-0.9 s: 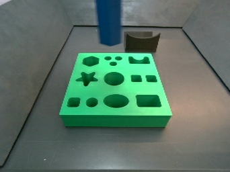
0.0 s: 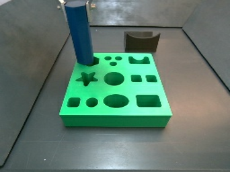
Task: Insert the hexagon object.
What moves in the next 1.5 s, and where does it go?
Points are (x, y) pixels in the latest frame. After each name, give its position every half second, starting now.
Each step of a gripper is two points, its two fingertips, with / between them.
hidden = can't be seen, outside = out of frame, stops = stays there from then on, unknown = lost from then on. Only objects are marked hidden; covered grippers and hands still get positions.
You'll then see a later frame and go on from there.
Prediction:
blue hexagonal peg: (80, 34) (86, 40) (90, 47) (91, 52)
robot gripper: (67, 22)/(89, 22) (74, 29)/(96, 29) (79, 37)/(100, 37) (80, 42)/(100, 42)

